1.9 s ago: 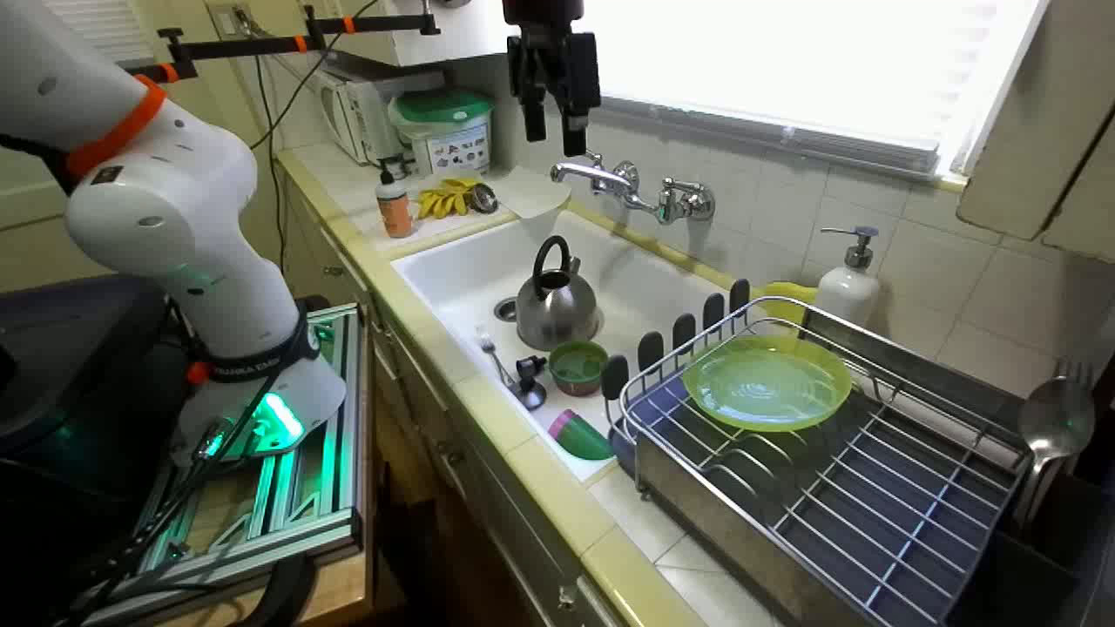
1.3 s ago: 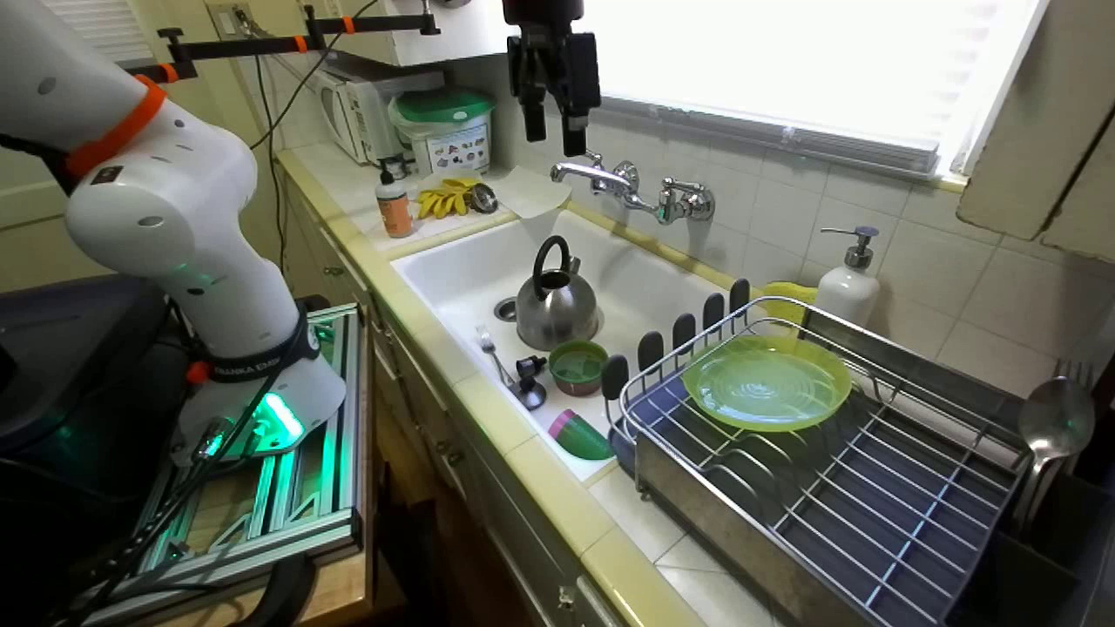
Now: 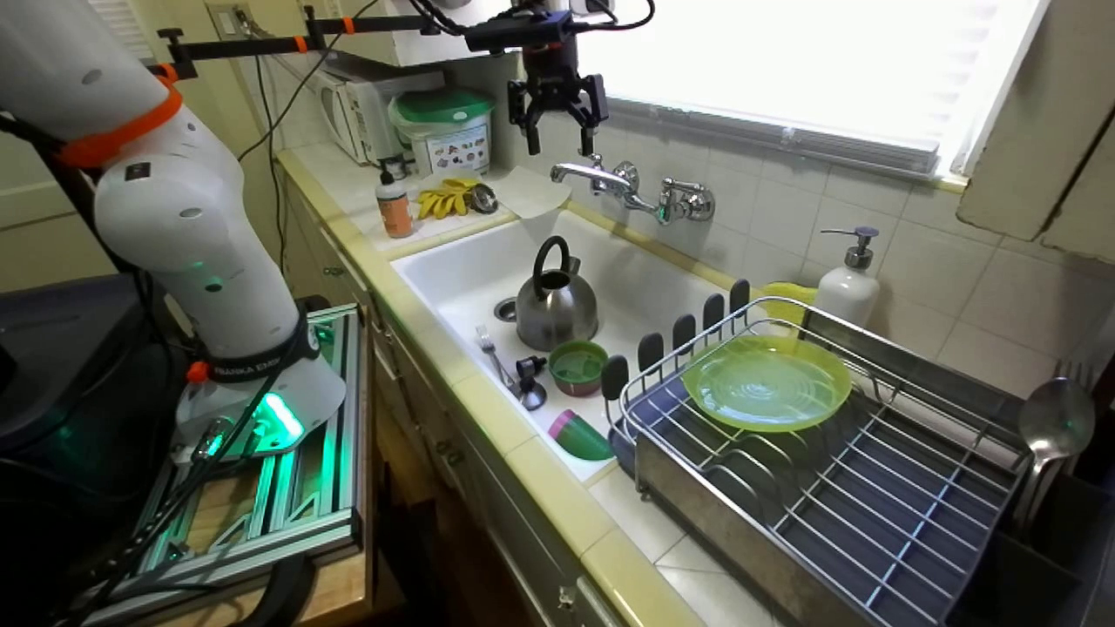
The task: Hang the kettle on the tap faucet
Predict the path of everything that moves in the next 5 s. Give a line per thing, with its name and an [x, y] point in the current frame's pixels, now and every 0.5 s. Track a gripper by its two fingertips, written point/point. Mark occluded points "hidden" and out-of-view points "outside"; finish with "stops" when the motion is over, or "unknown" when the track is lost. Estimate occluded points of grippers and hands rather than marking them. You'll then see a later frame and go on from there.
gripper: [586, 155]/[537, 155] [563, 167]/[519, 165] [552, 189]/[512, 183] [559, 184]/[520, 179] [553, 198]/[516, 192] [548, 205]/[511, 197] [546, 217]/[508, 208] [550, 227]/[512, 219] [552, 243]/[516, 232] [549, 258]/[524, 250] [545, 259]/[524, 252]

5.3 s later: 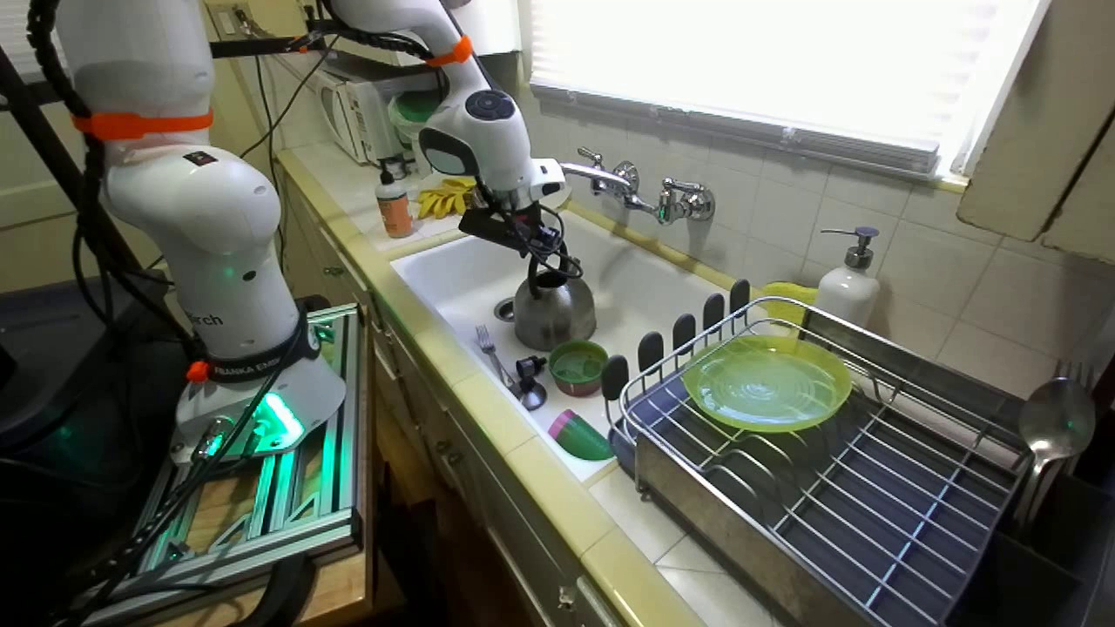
steel kettle: [554, 300] [549, 300] [545, 301] [545, 278] [538, 264] [527, 267] [530, 273] [541, 276] [547, 270] [551, 256] [553, 237]
gripper: [541, 261]/[524, 255] [535, 262]/[527, 259] [530, 261]/[521, 258] [527, 238]/[519, 236] [518, 222]/[509, 221] [515, 223]/[505, 222] [511, 236]/[501, 235] [523, 241]/[513, 240] [533, 225]/[523, 225] [538, 211]/[528, 211] [543, 193]/[533, 193]

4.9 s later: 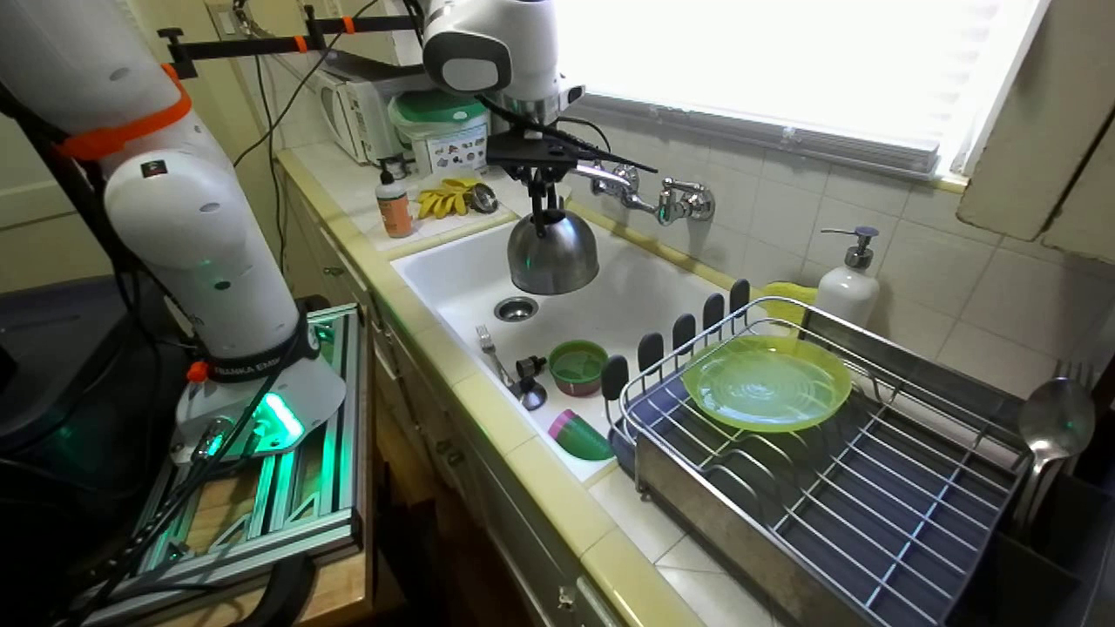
steel kettle: [552, 239] [565, 228] [572, 224] [571, 224] [568, 225] [573, 225] [577, 226] [582, 226] [586, 229] [592, 232] [602, 236]
gripper: [542, 195]/[532, 195] [553, 183]/[543, 183] [566, 177]/[555, 177] [558, 180]/[548, 180] [560, 183]/[550, 183] [569, 184]/[559, 184] [575, 190]/[565, 189] [585, 191]/[575, 191] [590, 192]/[574, 191] [600, 192]/[559, 189] [619, 189]/[574, 187]

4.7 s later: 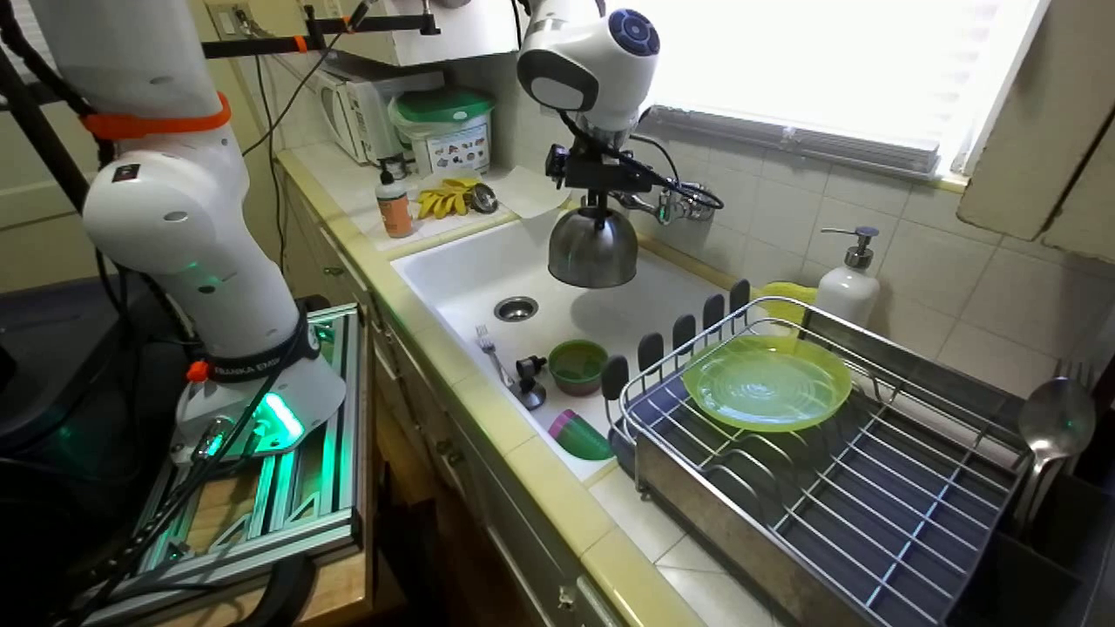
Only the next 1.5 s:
gripper: [603, 190]/[559, 187] [622, 187]/[576, 184] [602, 182]/[556, 175] [552, 184]/[512, 171]

